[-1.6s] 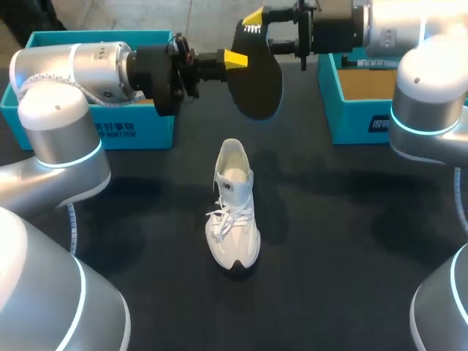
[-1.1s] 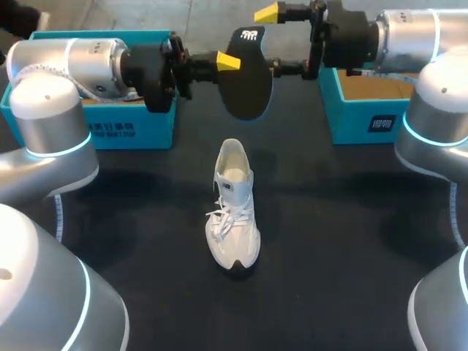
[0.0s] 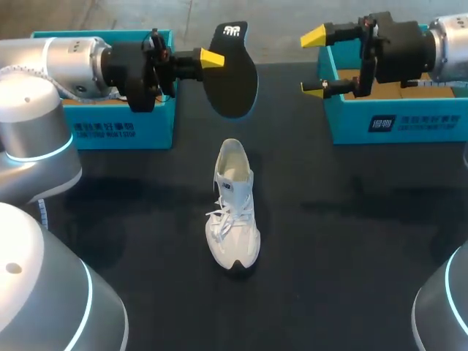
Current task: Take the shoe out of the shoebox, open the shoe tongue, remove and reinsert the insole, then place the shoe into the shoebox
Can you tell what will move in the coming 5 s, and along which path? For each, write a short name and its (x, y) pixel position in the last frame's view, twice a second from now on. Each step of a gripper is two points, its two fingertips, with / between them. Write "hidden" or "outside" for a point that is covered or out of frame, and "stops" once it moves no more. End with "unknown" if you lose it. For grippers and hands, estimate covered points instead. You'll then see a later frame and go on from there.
black and blue insole: (230, 70) (227, 68) (223, 67) (222, 60) (223, 52) (225, 55) (228, 67) (229, 75) (230, 84) (233, 92) (235, 89)
robot's left gripper: (223, 63)/(223, 66) (223, 63)/(223, 66) (217, 57)/(217, 60) (215, 53)/(215, 57) (216, 46)/(216, 49) (217, 48)/(217, 50) (221, 60)/(221, 60) (221, 62)/(220, 61) (222, 72)/(221, 70) (225, 78)/(225, 76) (227, 74)/(227, 72)
robot's right gripper: (300, 46)/(301, 85) (300, 46)/(301, 85) (300, 46)/(301, 85) (300, 46)/(301, 85) (300, 46)/(301, 85) (300, 46)/(301, 85) (300, 46)/(301, 85) (300, 46)/(301, 85) (300, 46)/(301, 85) (278, 37)/(295, 77) (250, 28)/(283, 61)

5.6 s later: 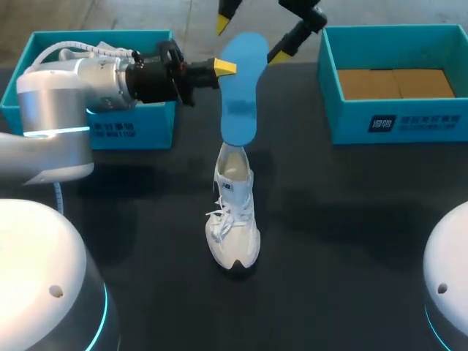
robot's right gripper: (220, 34)/(265, 60) (213, 35)/(265, 49) (212, 44)/(265, 49) (209, 50)/(261, 49) (207, 50)/(259, 48) (207, 50)/(260, 49) (212, 43)/(264, 47) (233, 50)/(284, 61) (242, 41)/(290, 57) (251, 39)/(292, 60) (263, 52)/(294, 78)

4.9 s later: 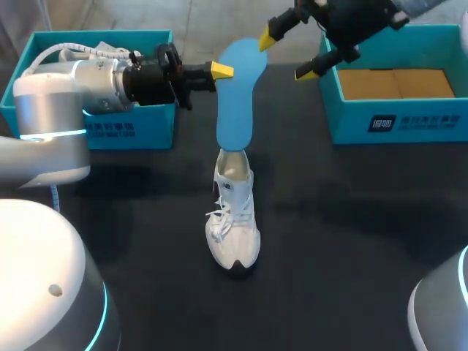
black and blue insole: (239, 91) (239, 91) (239, 91) (239, 91) (238, 94) (232, 89) (230, 69) (228, 61) (227, 63) (223, 74) (223, 77)
robot's left gripper: (233, 75)/(232, 73) (233, 75)/(232, 73) (233, 75)/(233, 73) (233, 75)/(232, 73) (233, 75)/(233, 73) (225, 77)/(225, 76) (223, 66)/(222, 66) (222, 63)/(221, 64) (221, 66)/(221, 68) (217, 74)/(218, 77) (214, 79)/(215, 81)
robot's right gripper: (261, 49)/(294, 74) (269, 60)/(291, 89) (274, 67)/(288, 98) (275, 69)/(287, 101) stops

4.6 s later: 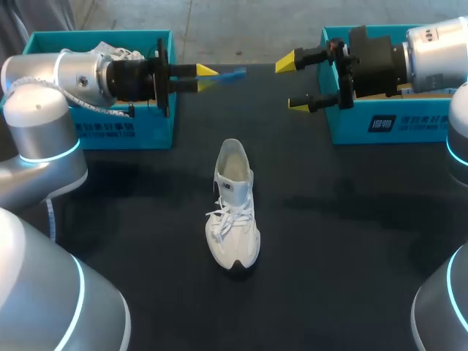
black and blue insole: (222, 76) (223, 78) (224, 79) (226, 80) (236, 79) (242, 77) (244, 77) (244, 77) (246, 73) (252, 62) (251, 57)
robot's left gripper: (217, 76)/(217, 78) (214, 79)/(215, 82) (215, 80)/(216, 82) (219, 79)/(220, 81) (230, 77)/(230, 79) (237, 74)/(237, 75) (238, 74)/(239, 75) (238, 74)/(238, 76) (236, 71)/(238, 82) (213, 60)/(216, 89) (195, 73)/(191, 99)
robot's right gripper: (276, 70)/(288, 102) (276, 70)/(288, 102) (276, 70)/(288, 102) (273, 72)/(286, 103) (254, 74)/(265, 103) (243, 78)/(250, 98) (242, 80)/(247, 93) (242, 82)/(244, 89) (244, 83)/(245, 84) (252, 75)/(252, 76) (252, 63)/(253, 63)

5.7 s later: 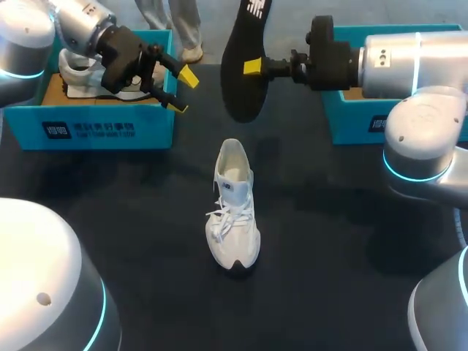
black and blue insole: (246, 56) (246, 56) (246, 56) (246, 56) (246, 57) (240, 66) (239, 67) (237, 78) (233, 90) (226, 99) (227, 104)
robot's left gripper: (195, 86)/(185, 108) (195, 86)/(185, 108) (195, 85)/(185, 108) (195, 85)/(185, 108) (199, 89)/(187, 111) (192, 107)/(180, 129) (195, 112)/(182, 135) (195, 114)/(181, 137) (192, 118)/(179, 142) (190, 119)/(177, 143) (192, 121)/(180, 146)
robot's right gripper: (245, 69)/(245, 70) (244, 69)/(245, 70) (244, 69)/(245, 70) (244, 69)/(245, 70) (246, 73)/(246, 73) (241, 85)/(241, 85) (239, 85)/(239, 85) (241, 90)/(241, 89) (233, 111)/(233, 111) (225, 119)/(225, 119) (225, 124)/(226, 124)

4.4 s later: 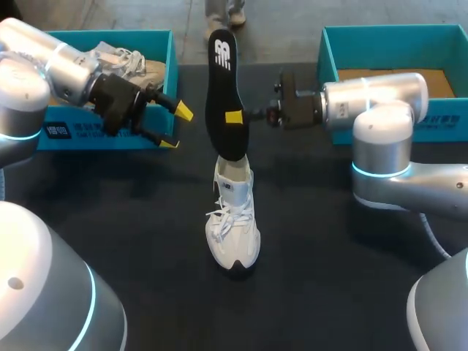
black and blue insole: (226, 97) (227, 103) (228, 109) (228, 117) (229, 124) (229, 131) (229, 136) (228, 139) stops
robot's left gripper: (190, 119)/(178, 143) (191, 120)/(180, 145) (195, 120)/(184, 145) (197, 120)/(186, 145) (199, 120)/(188, 145) (200, 120)/(189, 145) stops
robot's right gripper: (226, 117)/(226, 117) (225, 123)/(225, 123) (229, 129)/(229, 129) (229, 136)/(229, 135) (229, 142)/(229, 142) (228, 149)/(228, 149) (228, 156)/(228, 156) (227, 162)/(227, 162) (227, 158)/(229, 156) (226, 150)/(228, 146) (224, 150)/(224, 149)

